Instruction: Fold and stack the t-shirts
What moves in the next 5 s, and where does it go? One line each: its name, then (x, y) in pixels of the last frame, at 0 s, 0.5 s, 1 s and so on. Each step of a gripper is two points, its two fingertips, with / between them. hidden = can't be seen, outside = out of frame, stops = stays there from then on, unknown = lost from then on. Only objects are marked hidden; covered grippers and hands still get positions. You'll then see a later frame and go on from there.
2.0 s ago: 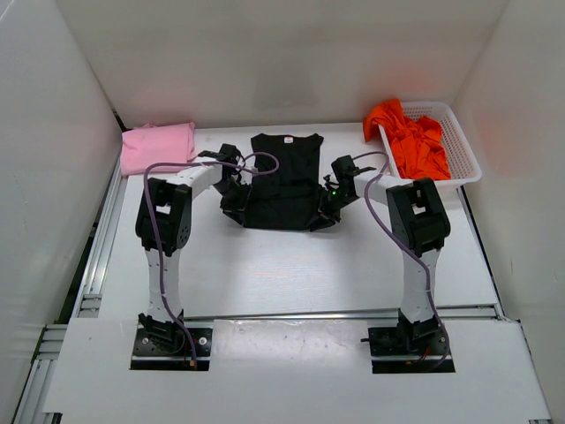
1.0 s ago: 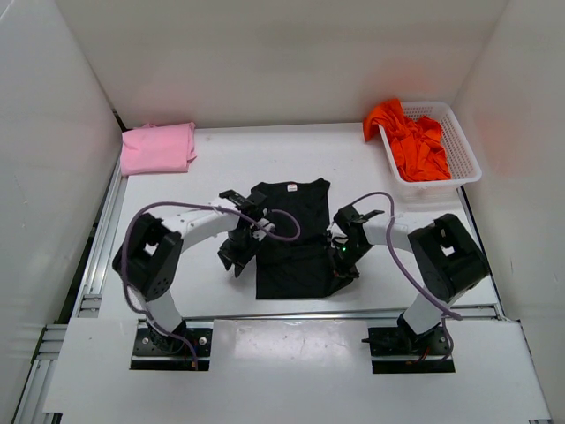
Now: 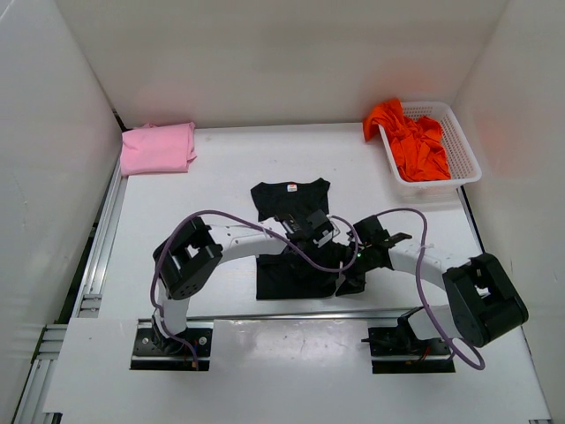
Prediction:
robot's left gripper: (283, 246)/(299, 268) (280, 240)/(296, 262) (278, 219)/(297, 238) (263, 197)/(284, 213) (268, 234)/(286, 255) (256, 230)/(274, 250) (245, 201)/(266, 217) (228, 199)/(252, 210) (215, 190)/(240, 197) (221, 191)/(246, 197) (224, 195)/(248, 201)
robot's right gripper: (320, 284)/(335, 292) (328, 289)/(329, 290) (328, 290)/(328, 290) (328, 290)/(328, 290) (326, 291)/(326, 291) (326, 291)/(326, 291) (326, 291)/(326, 291) (323, 284)/(335, 289) (314, 199)/(323, 200) (292, 195)/(300, 196) (297, 204)/(307, 204)

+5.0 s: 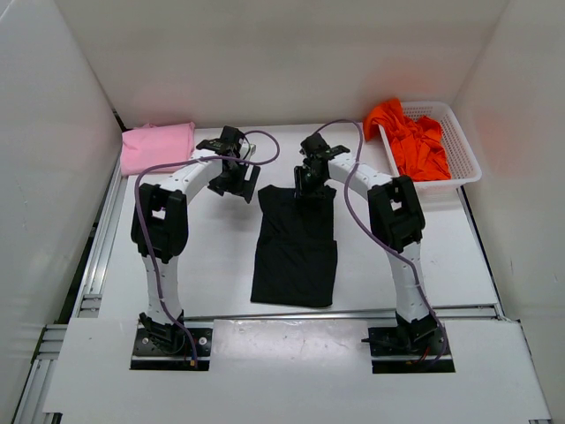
robot's left gripper: (224, 195)/(248, 201) (233, 182)/(256, 187) (256, 178)/(273, 183) (261, 181)/(269, 184) (263, 184)/(275, 187) (271, 190)/(271, 190) (265, 187)/(265, 187) (261, 186)/(261, 186) (247, 180)/(267, 187) (235, 176)/(259, 185) (230, 253)/(252, 267)
robot's right gripper: (297, 204)/(307, 204) (310, 199)/(319, 200) (315, 217)/(325, 219) (314, 216)/(323, 218) (317, 218)/(324, 220) (320, 219)/(320, 219) (325, 216)/(325, 216) (332, 218)/(332, 218) (322, 206)/(332, 209) (329, 208)/(347, 213) (331, 272)/(350, 275)

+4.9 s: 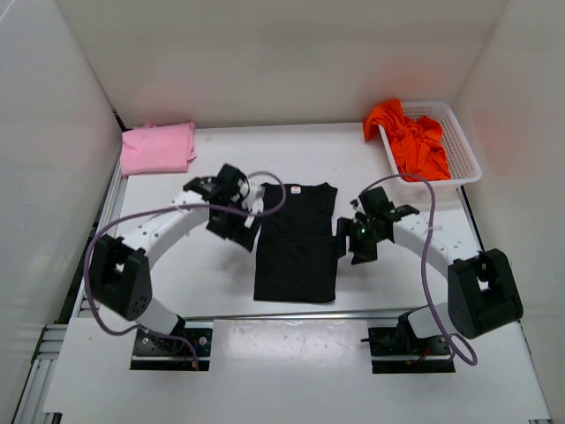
black t-shirt: (297, 244) (297, 244) (297, 244) (297, 244) (297, 244) (296, 243) (296, 234) (296, 217) (296, 208) (295, 199) (295, 198)
robot's left gripper: (228, 238)/(251, 249) (244, 244)/(262, 262) (244, 290)/(259, 303) (256, 297)/(266, 306) (259, 299)/(268, 307) (261, 300)/(261, 300) (261, 280)/(261, 280) (258, 207)/(258, 207) (260, 184)/(260, 184) (265, 167)/(265, 167) (252, 160)/(267, 163)
robot's right gripper: (332, 258)/(351, 261) (332, 285)/(351, 289) (327, 292)/(340, 297) (327, 294)/(338, 298) (330, 294)/(335, 296) (332, 296)/(332, 296) (325, 268)/(325, 268) (325, 220)/(325, 220) (334, 200)/(334, 200) (334, 179)/(334, 179) (335, 161)/(344, 169)

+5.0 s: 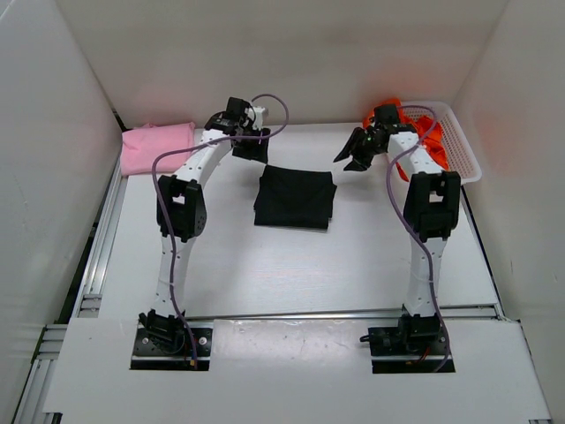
black t-shirt: (295, 198) (295, 198) (296, 197) (296, 197) (297, 198) (293, 196) (264, 180) (232, 159) (199, 149) (168, 151) (164, 152)
robot's left gripper: (252, 159)/(267, 162) (269, 160)/(273, 161) (252, 167)/(265, 170) (247, 176)/(268, 180) (258, 202)/(274, 204) (277, 210)/(277, 210) (240, 185)/(240, 185) (206, 144)/(207, 144) (171, 138)/(171, 138) (145, 133)/(146, 133) (119, 147)/(132, 145)
robot's right gripper: (335, 161)/(344, 169) (322, 178)/(322, 178) (330, 170)/(330, 170) (331, 189)/(342, 196) (324, 203)/(333, 208) (322, 203)/(332, 209) (337, 196)/(348, 202) (340, 200)/(352, 205) stops

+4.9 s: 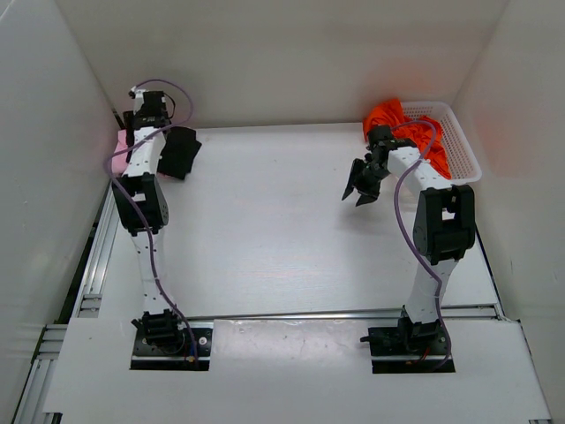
orange t-shirt: (410, 142) (410, 142) (410, 142) (410, 142) (410, 142) (410, 142) (409, 141) (416, 93) (333, 160) (275, 214) (263, 225)
robot's left gripper: (127, 143)/(138, 141) (103, 152)/(125, 148) (122, 122)/(153, 117) (145, 151)/(174, 148) (141, 154)/(171, 151) (134, 156)/(164, 152) (129, 157)/(160, 153) (121, 153)/(154, 148) (114, 166)/(149, 160) (129, 183)/(162, 178) (158, 246)/(187, 242)
robot's right gripper: (344, 199)/(356, 204) (344, 171)/(359, 177) (409, 122)/(425, 138) (407, 146)/(411, 152) (408, 134)/(420, 152) (401, 156)/(411, 173) (404, 159)/(404, 159) (442, 38)/(442, 38) (337, 57)/(337, 57) (314, 166)/(337, 177) (248, 211)/(272, 209)

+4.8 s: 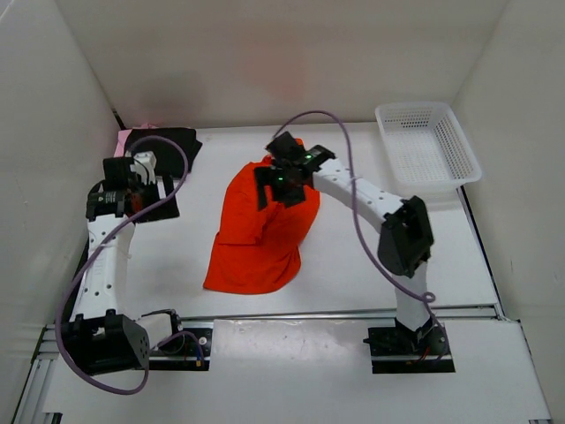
orange t-shirt: (263, 225) (264, 226) (274, 233) (288, 243) (293, 248) (290, 249) (290, 249) (294, 248) (305, 246) (305, 235) (309, 181)
robot's left gripper: (147, 216)/(177, 212) (181, 266)/(208, 270) (204, 278)/(218, 285) (216, 278)/(216, 278) (217, 277)/(217, 277) (212, 275)/(212, 275) (212, 274)/(212, 274) (205, 264)/(205, 264) (209, 254)/(209, 254) stops
robot's right gripper: (261, 208)/(285, 206) (264, 227)/(287, 227) (265, 227)/(266, 228) (341, 252)/(343, 253) (282, 238)/(295, 235) (278, 254)/(284, 253) (296, 255)/(296, 255) (377, 246)/(377, 246) (377, 253)/(392, 265) (345, 250)/(366, 259) (360, 255)/(360, 255)

